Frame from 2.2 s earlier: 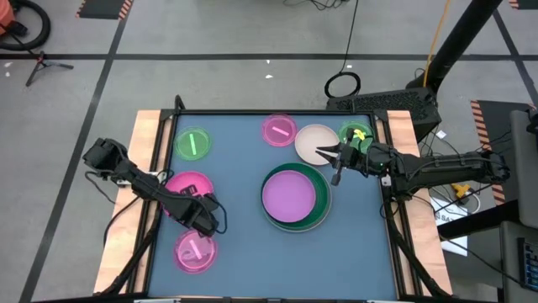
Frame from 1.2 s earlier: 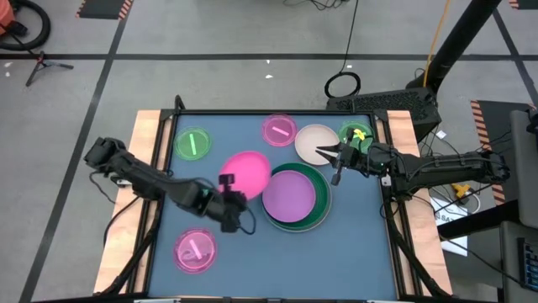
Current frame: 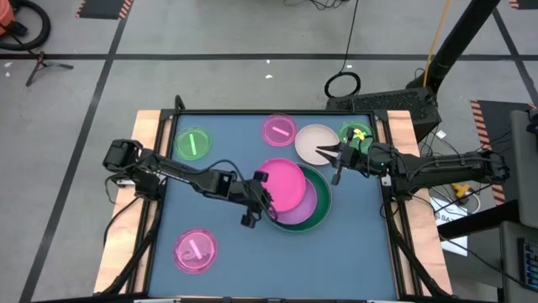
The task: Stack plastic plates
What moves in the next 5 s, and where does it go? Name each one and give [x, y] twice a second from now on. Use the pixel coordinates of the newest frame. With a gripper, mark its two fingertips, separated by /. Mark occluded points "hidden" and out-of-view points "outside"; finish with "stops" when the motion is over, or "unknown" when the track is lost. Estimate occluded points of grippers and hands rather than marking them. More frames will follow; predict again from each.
opaque hot pink plate: [280, 185] [286, 192] [290, 197] stops
beige plate: [317, 145] [317, 145] [317, 145] [317, 145] [317, 145] [317, 145] [317, 145] [316, 146] [314, 146] [313, 146] [301, 162]
robot's left gripper: [274, 201]/[272, 206] [273, 197]/[272, 201] [258, 182]/[257, 187] [248, 160]/[247, 164] [239, 142]/[240, 147] [235, 142]/[236, 147] stops
robot's right gripper: [316, 150]/[317, 147] [316, 150]/[317, 148] [319, 146]/[320, 144] [318, 142]/[319, 140] [317, 143]/[318, 142] [343, 149]/[347, 149] [335, 150]/[342, 149] [334, 152]/[338, 151] [335, 148]/[335, 148] [335, 136]/[336, 136] [323, 146]/[323, 146]

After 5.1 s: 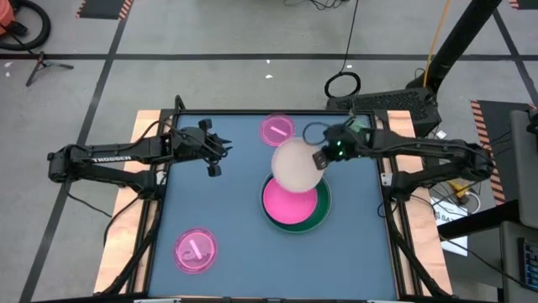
beige plate: [298, 165] [297, 180] [296, 195] [290, 197] stops
translucent green plate: [356, 136] [356, 136] [356, 136] [356, 136] [356, 136] [356, 136] [356, 136] [356, 136] [353, 137] [334, 145] [307, 163]
robot's right gripper: [318, 152]/[318, 152] [316, 181]/[316, 180] [313, 181]/[315, 180] [310, 173]/[312, 172] [312, 163]/[314, 162] [329, 149]/[334, 147] [337, 142]/[343, 140] [336, 143]/[340, 141] [334, 141]/[334, 141] [320, 142]/[320, 142] [293, 185]/[293, 185]

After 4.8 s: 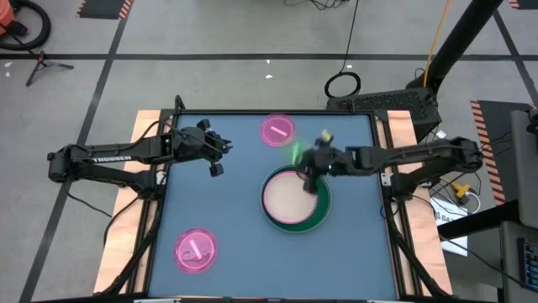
translucent green plate: [309, 157] [302, 170] [295, 183] [288, 196] stops
robot's left gripper: [232, 142]/[233, 146] [232, 141]/[234, 146] [232, 141]/[234, 145] [236, 143]/[238, 147] [253, 151]/[255, 155] [264, 148]/[265, 152] [275, 147]/[275, 151] [272, 144]/[271, 148] [272, 143]/[272, 147] [270, 141]/[270, 142] [270, 139]/[270, 147]
robot's right gripper: [297, 164]/[297, 164] [295, 197]/[295, 197] [295, 204]/[295, 201] [297, 201]/[297, 196] [301, 190]/[301, 185] [310, 176]/[310, 171] [317, 175]/[317, 170] stops

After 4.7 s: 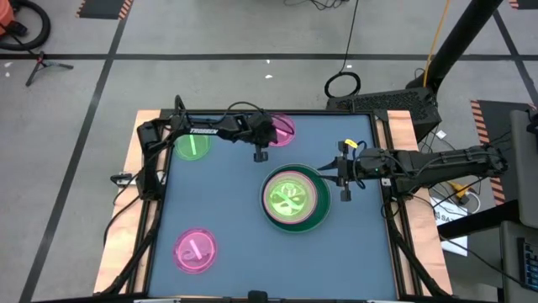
translucent pink plate: [278, 130] [278, 130] [279, 130] [279, 130] [279, 130] [277, 130] [270, 133] [277, 154] [284, 176] [288, 190] [288, 195]
robot's left gripper: [270, 141]/[270, 142] [271, 140]/[271, 150] [269, 138]/[270, 147] [265, 139]/[266, 149] [266, 138]/[266, 145] [266, 139]/[266, 142] [263, 147]/[263, 147] [265, 148]/[265, 148] [273, 190]/[273, 190] [279, 201]/[279, 201] [278, 199]/[277, 205]

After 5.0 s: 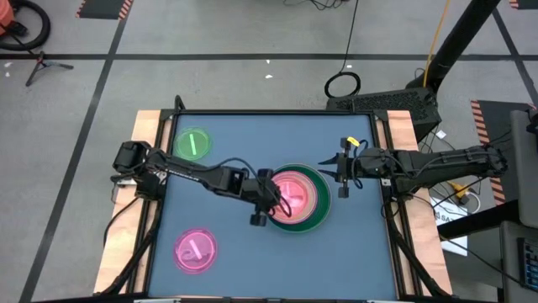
translucent pink plate: [195, 251] [195, 251] [195, 251] [195, 251] [195, 251] [195, 248] [197, 235] [196, 233] [200, 231] [205, 229] [210, 226]
robot's left gripper: [278, 199]/[277, 205] [253, 200]/[252, 206] [225, 214]/[224, 220] [200, 238]/[199, 244] [201, 242]/[201, 244] [204, 238]/[204, 238] [205, 218]/[205, 218] [213, 234]/[213, 234] [210, 243]/[213, 251] stops

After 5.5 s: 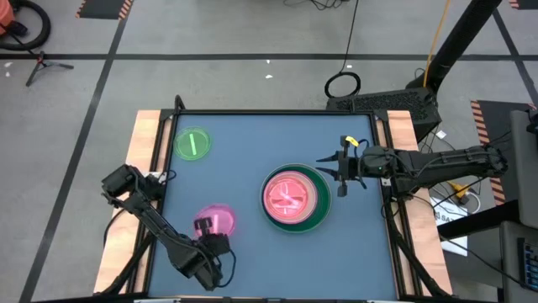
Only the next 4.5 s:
translucent pink plate: [215, 223] [238, 211] [262, 199] [277, 192] [281, 193] [285, 194] stops
robot's left gripper: [218, 242]/[218, 242] [237, 216]/[237, 216] [252, 204]/[251, 204] [266, 207]/[266, 207] [271, 207]/[269, 208] [271, 204]/[268, 208] [273, 198]/[270, 202] [261, 189]/[259, 193] [225, 155]/[226, 159] [206, 156]/[209, 159]

